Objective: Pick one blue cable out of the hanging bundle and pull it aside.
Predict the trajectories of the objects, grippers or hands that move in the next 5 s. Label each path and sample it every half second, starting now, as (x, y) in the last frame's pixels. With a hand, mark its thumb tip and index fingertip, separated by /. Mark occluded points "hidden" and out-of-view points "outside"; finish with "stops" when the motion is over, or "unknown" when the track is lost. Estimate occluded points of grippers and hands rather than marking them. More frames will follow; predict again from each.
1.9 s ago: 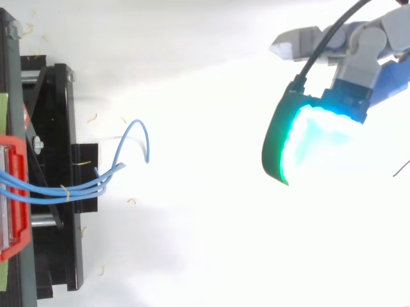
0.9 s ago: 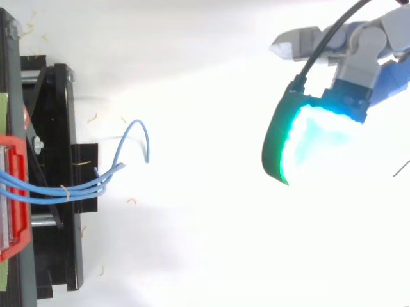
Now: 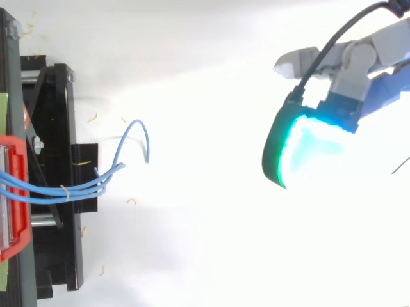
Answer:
long blue cable: (96, 181) (96, 181) (96, 181) (96, 181) (93, 190) (88, 201) (86, 216) (86, 216) (88, 211) (88, 194) (85, 203)
blue cable: (64, 193) (64, 193) (64, 193) (64, 193) (63, 198) (63, 204) (63, 212) (61, 212) (64, 210) (69, 203) (67, 209)
blue cable: (59, 200) (59, 200) (59, 200) (59, 200) (58, 204) (56, 210) (55, 217) (55, 217) (55, 215) (56, 209) (54, 216)
robot hand with glowing fingertip sensors: (409, 221)/(301, 191) (282, 191)/(217, 181) (188, 173)/(142, 174) (141, 149)/(109, 152) (116, 191)/(86, 187) (94, 250)/(64, 236) (87, 256)/(63, 246) (67, 261)/(56, 250) (65, 258)/(58, 248) (66, 231)/(61, 225) (61, 222)/(58, 221)

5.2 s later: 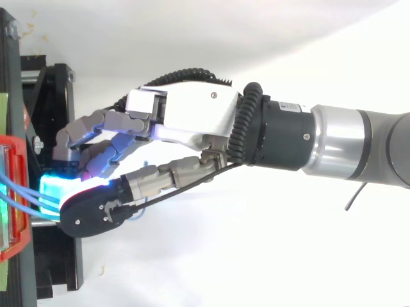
long blue cable: (83, 207) (83, 213) (82, 226) (78, 232) (79, 226) (85, 217) (92, 215) (102, 204) (100, 205) (101, 203) (103, 199)
blue cable: (67, 212) (65, 217) (61, 226) (58, 231) (60, 225) (64, 219) (66, 223) (72, 216) (73, 210) (74, 206) (75, 203)
blue cable: (54, 218) (53, 223) (51, 232) (49, 240) (50, 238) (52, 233) stops
robot hand with glowing fingertip sensors: (60, 219)/(57, 219) (60, 230)/(58, 226) (73, 258)/(65, 244) (63, 264)/(63, 251) (55, 253)/(60, 241) (52, 246)/(64, 233) (57, 249)/(69, 229) (69, 242)/(82, 216) (78, 244)/(83, 210) (81, 239)/(85, 208) (83, 237)/(88, 206)

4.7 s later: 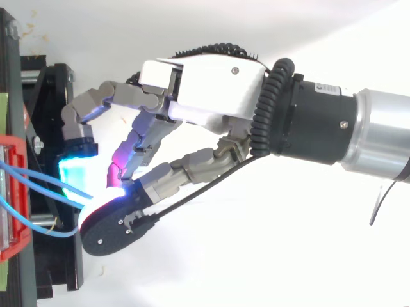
long blue cable: (101, 201) (104, 198) (107, 195) (108, 193) (108, 193) (106, 184) (107, 186) (107, 188) (110, 189) (114, 190) (117, 190)
blue cable: (74, 204) (76, 203) (77, 205) (77, 205) (77, 205) (76, 201) (76, 201) (77, 202) (79, 206) (82, 213) (85, 217)
blue cable: (54, 234) (54, 234) (54, 235) (54, 235) (54, 235) (54, 234) (53, 234) (53, 234) (52, 237) (51, 241) (50, 244)
robot hand with glowing fingertip sensors: (80, 237)/(86, 207) (85, 237)/(90, 206) (97, 238)/(98, 205) (99, 236)/(101, 204) (99, 235)/(102, 204) (84, 221)/(105, 205) (86, 224)/(107, 207) (88, 227)/(109, 209) (113, 227)/(129, 209) (155, 225)/(160, 208) (188, 224)/(184, 207)

